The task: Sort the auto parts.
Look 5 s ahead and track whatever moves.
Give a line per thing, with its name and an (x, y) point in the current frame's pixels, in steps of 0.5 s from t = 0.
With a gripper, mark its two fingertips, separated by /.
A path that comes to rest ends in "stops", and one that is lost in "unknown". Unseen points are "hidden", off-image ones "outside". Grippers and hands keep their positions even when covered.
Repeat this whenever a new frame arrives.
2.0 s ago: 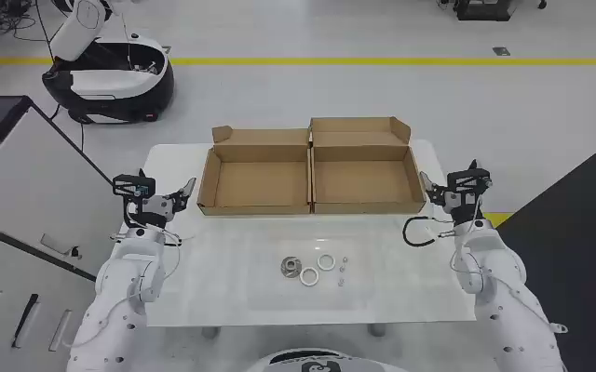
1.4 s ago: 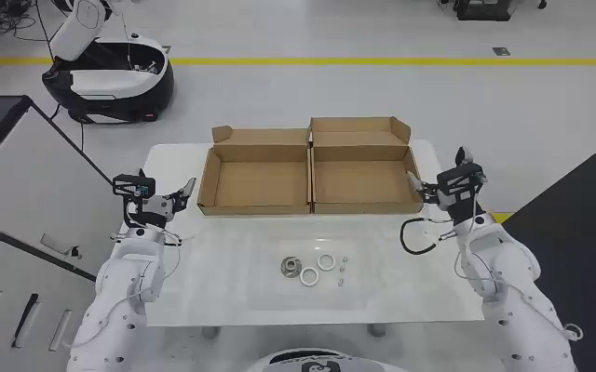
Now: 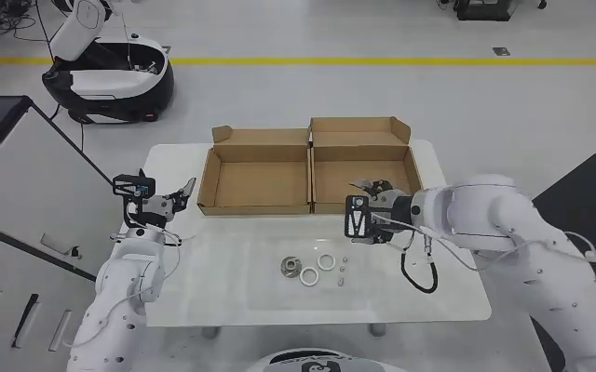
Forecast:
robot's right gripper: (354, 245)/(357, 179) (358, 274)/(351, 209) (356, 285)/(346, 225) (352, 292)/(345, 236) (348, 288)/(345, 233) (351, 288)/(349, 233) (348, 285)/(347, 247) (343, 287)/(342, 262) (342, 293)/(341, 272) (344, 296)/(343, 273) (343, 298)/(343, 273)

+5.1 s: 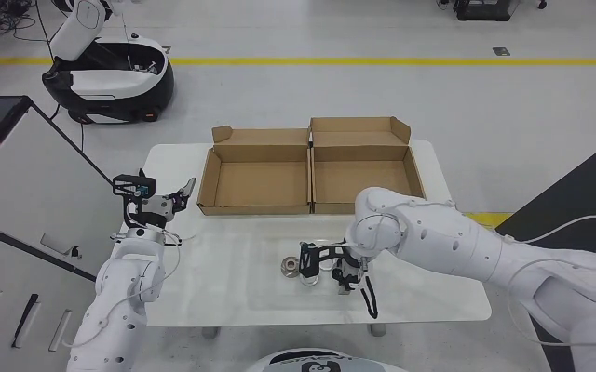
silver bolt: hidden hidden hidden hidden hidden hidden (341, 285) (341, 285) (342, 272) (344, 266) (342, 254)
robot's right gripper: (343, 298)/(342, 273) (343, 297)/(343, 272) (343, 296)/(344, 270) (342, 293)/(343, 267) (342, 294)/(343, 269) (341, 294)/(342, 272) (341, 289)/(342, 280) (342, 283)/(342, 282) (345, 267)/(345, 267) (349, 261)/(349, 260) (344, 247)/(344, 246)

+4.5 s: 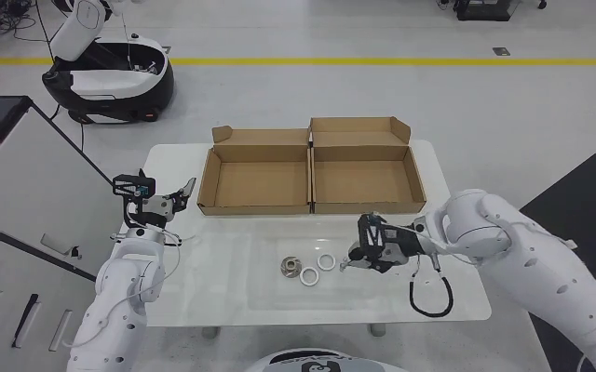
silver bolt: (344, 266) (342, 254) (338, 243) (319, 237) (302, 223) (343, 231) (392, 243) (429, 245) (412, 239) (370, 225) (360, 209)
robot's right gripper: (349, 261)/(349, 260) (344, 247)/(344, 246) (344, 239)/(344, 239) (323, 232)/(323, 232) (296, 212)/(295, 211) (343, 218)/(343, 217) (389, 230)/(389, 228) (445, 225)/(444, 223) (339, 218)/(339, 216) (390, 215)/(389, 213) (345, 195)/(345, 193)

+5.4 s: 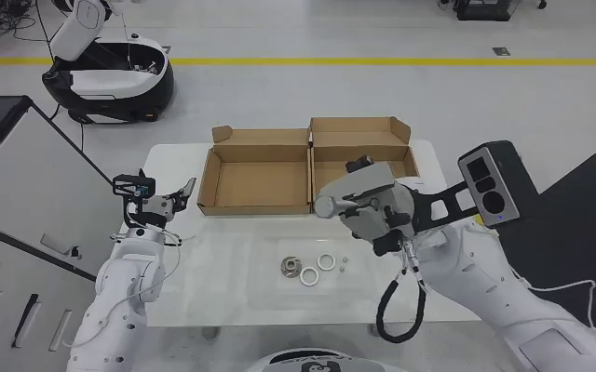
silver bolt: (334, 206) (365, 210) (375, 210) (380, 173) (385, 122) (367, 121) (365, 137) (375, 158) (385, 173) (389, 170) (391, 172)
robot's right gripper: (339, 196)/(338, 195) (380, 202)/(379, 200) (379, 202)/(379, 200) (368, 158)/(368, 157) (399, 106)/(399, 105) (367, 108)/(367, 107) (364, 135)/(364, 135) (375, 157)/(375, 156) (387, 170)/(387, 170) (391, 166)/(391, 165) (393, 167)/(393, 167)

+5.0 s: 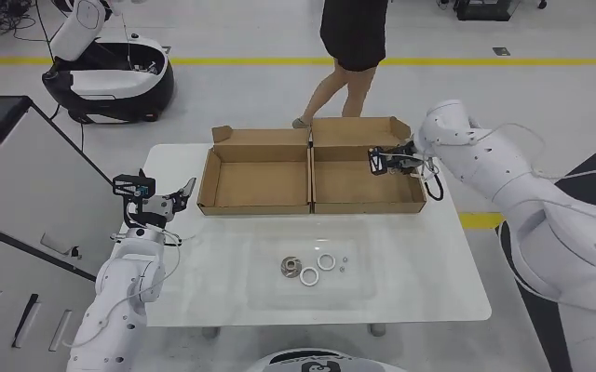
silver bolt: (391, 172) (389, 180) (388, 187) (386, 193) (385, 195) (385, 195) (385, 195) (385, 195) hidden hidden hidden
robot's right gripper: (393, 167)/(393, 167) (388, 173)/(388, 173) (387, 182)/(387, 182) (389, 189)/(386, 182) (394, 195)/(384, 166) (393, 187)/(379, 145) (387, 173)/(370, 127) (361, 179)/(336, 134) (344, 228)/(314, 176) (352, 256)/(324, 197) (351, 258)/(328, 199)

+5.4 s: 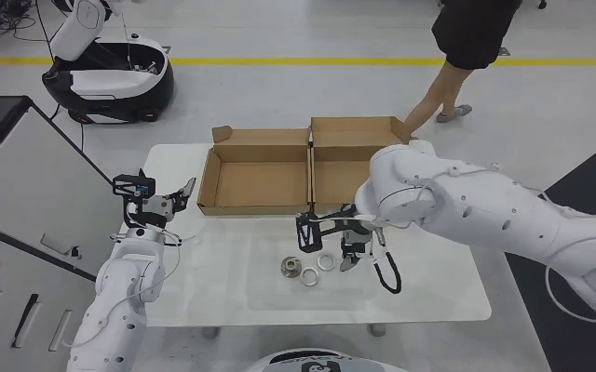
robot's right gripper: (345, 274)/(334, 214) (343, 284)/(341, 233) (342, 278)/(342, 253) (340, 280)/(341, 259) (341, 277)/(342, 259) (341, 275)/(342, 259) (340, 274)/(341, 260) (340, 273)/(341, 260) (340, 273)/(341, 259) (340, 270)/(341, 260) (339, 263)/(339, 262)

